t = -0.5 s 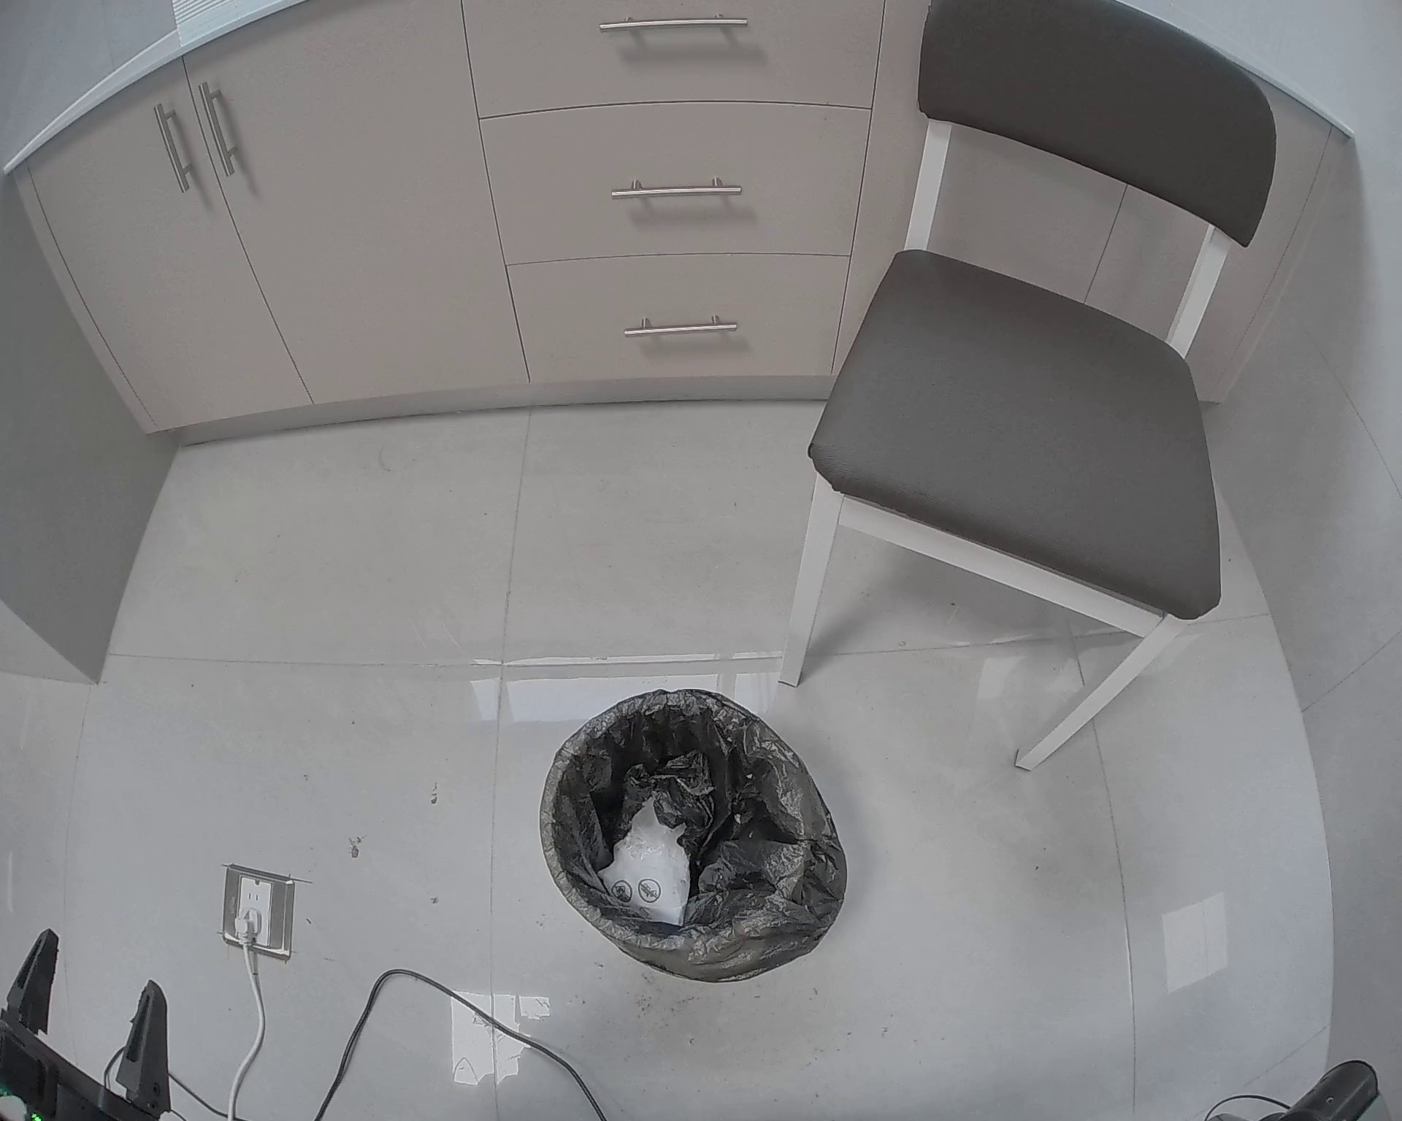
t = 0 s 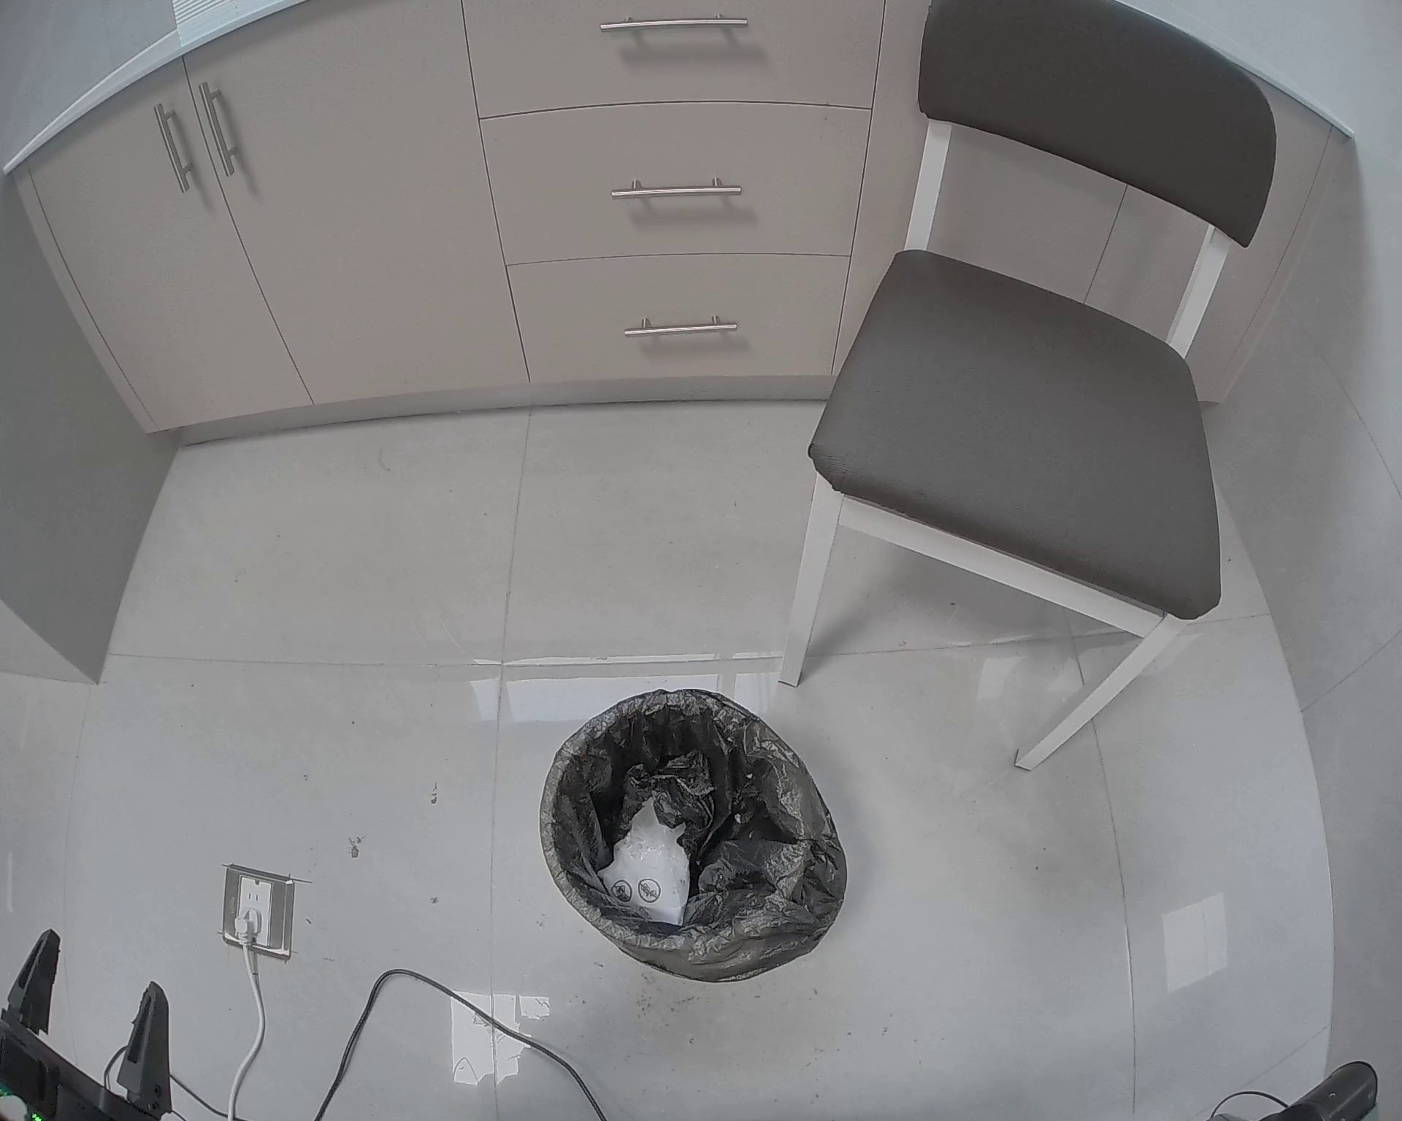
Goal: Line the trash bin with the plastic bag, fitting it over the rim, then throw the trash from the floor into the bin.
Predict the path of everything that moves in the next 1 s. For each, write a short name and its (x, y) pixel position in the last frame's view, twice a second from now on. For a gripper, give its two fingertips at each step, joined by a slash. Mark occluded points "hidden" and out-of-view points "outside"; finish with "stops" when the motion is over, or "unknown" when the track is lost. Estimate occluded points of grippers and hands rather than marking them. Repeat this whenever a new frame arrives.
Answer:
robot's right gripper: outside outside (1357, 919)/(1360, 917)

